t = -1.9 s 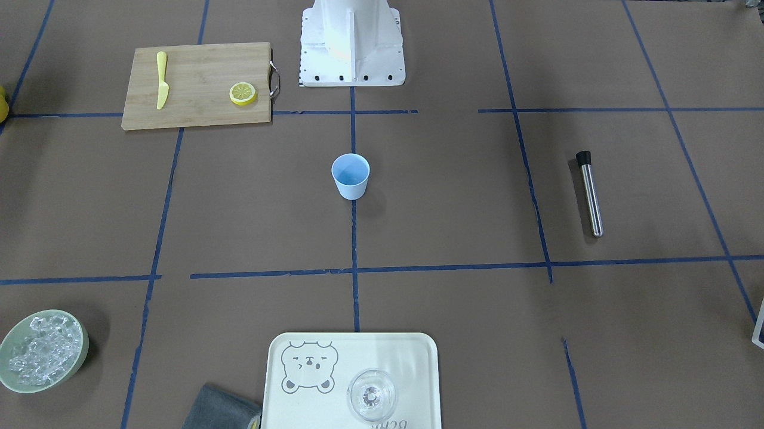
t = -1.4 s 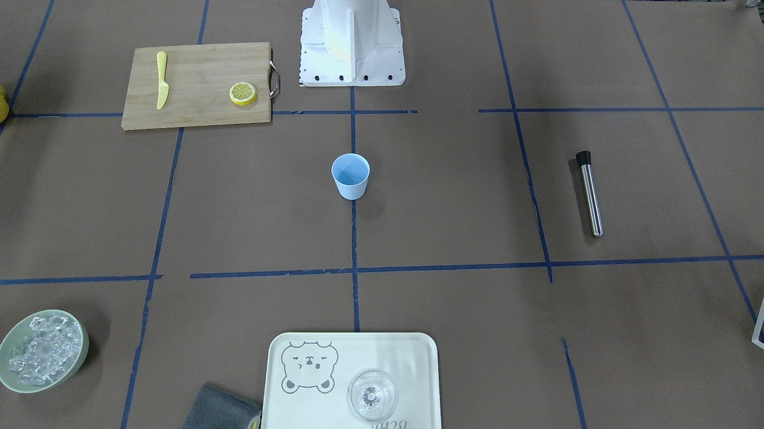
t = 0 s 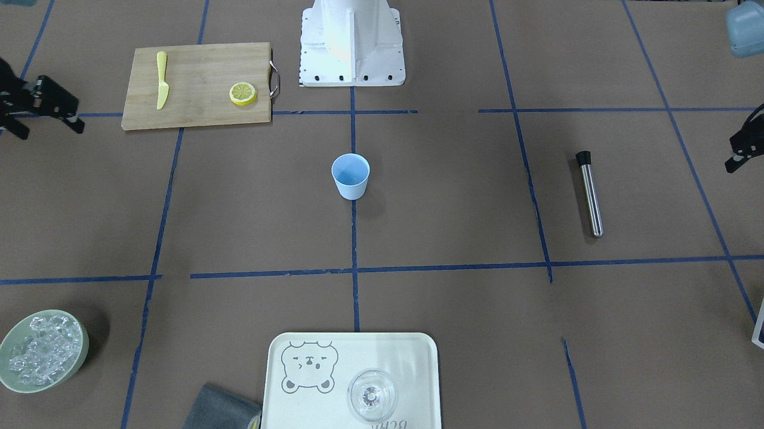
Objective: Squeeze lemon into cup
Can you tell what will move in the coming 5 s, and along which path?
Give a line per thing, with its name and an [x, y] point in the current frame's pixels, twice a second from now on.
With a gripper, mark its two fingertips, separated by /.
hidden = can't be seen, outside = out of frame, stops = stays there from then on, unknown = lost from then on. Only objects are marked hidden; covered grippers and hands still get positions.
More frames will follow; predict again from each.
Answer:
robot's left gripper: outside/[730, 169] outside/[717, 169] [746, 183]/[695, 172] [741, 184]/[690, 174] stops
robot's right gripper: [80, 130]/[29, 135] [193, 110]/[150, 111] [241, 98]/[202, 97] [264, 91]/[227, 90] [266, 94]/[230, 93] [260, 97]/[224, 95] [261, 95]/[225, 93] [260, 95]/[226, 93] [256, 97]/[231, 95] [256, 91]/[237, 91] [254, 87]/[238, 87]

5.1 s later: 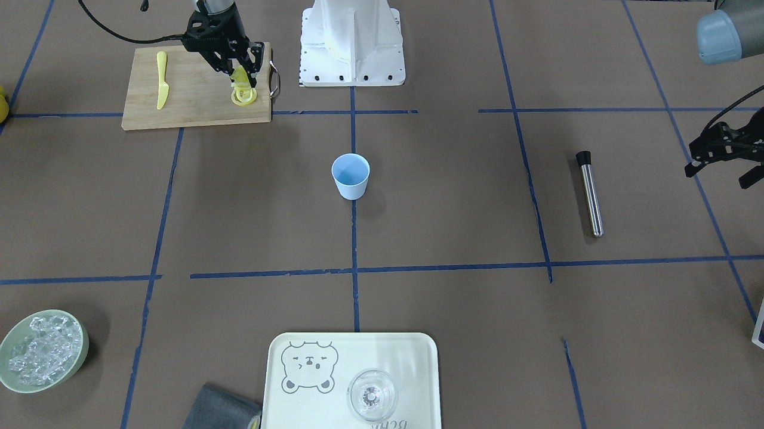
yellow lemon slice: [241, 82] [251, 84] [276, 94] [323, 120] [345, 141] [350, 151] [348, 156] [347, 162] [349, 171] stops
robot's left gripper: [739, 184]/[689, 173] [739, 184]/[689, 173] [739, 184]/[689, 173] [739, 184]/[689, 173] [739, 184]/[689, 173] [739, 184]/[689, 173] [738, 184]/[689, 174] [738, 184]/[688, 174] [737, 184]/[688, 173] [736, 184]/[686, 173] [682, 187]/[637, 178]
robot's right gripper: [253, 87]/[238, 87] [254, 87]/[239, 87] [289, 93]/[274, 93] [344, 123]/[331, 123] [364, 146]/[350, 146] [363, 152]/[349, 152] [358, 158]/[344, 158] [357, 160]/[343, 159] [366, 158]/[335, 156] [367, 155]/[327, 153] [299, 140]/[254, 135]

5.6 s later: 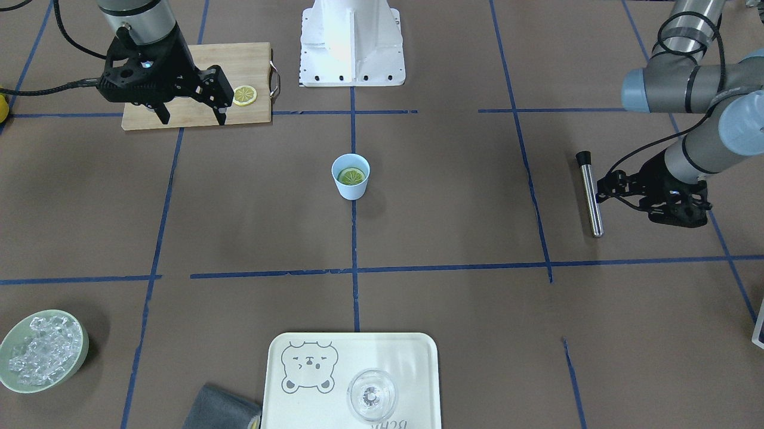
steel muddler with black tip: [590, 193] [590, 193] [590, 193] [587, 191] [584, 187] [594, 184] [527, 153] [468, 129] [425, 114] [381, 98] [371, 109]
robot's left gripper: [637, 205]/[598, 199] [611, 211]/[573, 208] [604, 214]/[572, 212] [593, 214]/[580, 214] [591, 210]/[578, 208] [609, 204]/[593, 201] [549, 165]/[532, 161] [472, 140]/[455, 136] [436, 114]/[419, 109] [397, 96]/[380, 86] [385, 110]/[369, 100]
robot's right gripper: [221, 122]/[170, 121] [213, 119]/[161, 118] [213, 119]/[161, 118] [212, 119]/[160, 119] [211, 120]/[158, 119] [206, 119]/[153, 118] [203, 117]/[150, 117] [185, 119]/[131, 118] [173, 120]/[119, 119] [166, 122]/[112, 120] [132, 124]/[76, 124]

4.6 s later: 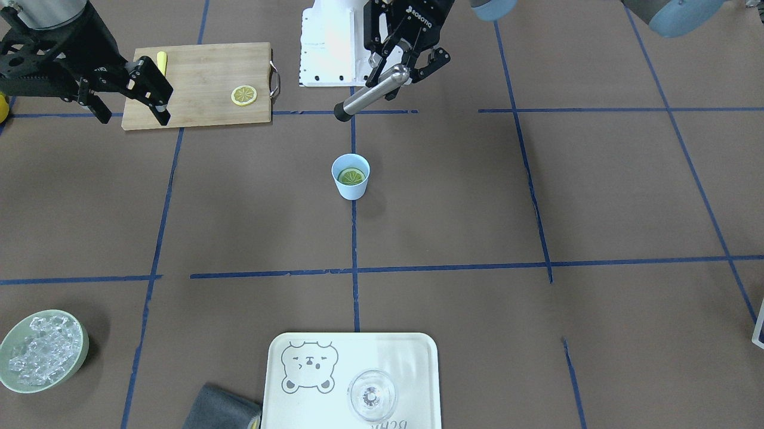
steel muddler with black tip: [371, 94] [371, 113] [370, 131] [368, 147] [358, 155] [353, 163] [351, 166] [348, 158] [398, 166] [462, 179] [527, 192]
robot's left gripper: [390, 99]/[374, 88] [385, 116]/[369, 106] [382, 140]/[367, 132] [375, 152]/[361, 144] [366, 158]/[351, 151] [359, 167]/[344, 161] [357, 170]/[343, 164] [353, 164]/[340, 157] [351, 139]/[337, 131] [386, 163]/[371, 153] [519, 208]/[506, 198]
robot's right gripper: [164, 121]/[110, 120] [111, 127]/[53, 128] outside outside outside outside outside outside outside outside outside

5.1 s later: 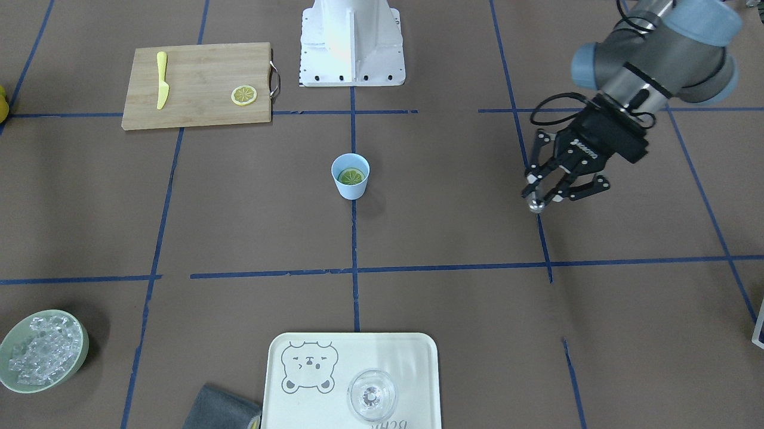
steel muddler with black tip: [534, 193] [580, 187] [626, 181] [599, 186] [569, 191] [565, 191] stops
robot's left gripper: [534, 207]/[522, 197] [635, 193]/[623, 188] [656, 196]/[644, 195] [609, 211]/[597, 212] [575, 211]/[563, 212] [573, 210]/[561, 212] [592, 207]/[553, 208] [659, 205]/[613, 202] outside/[731, 180] outside outside

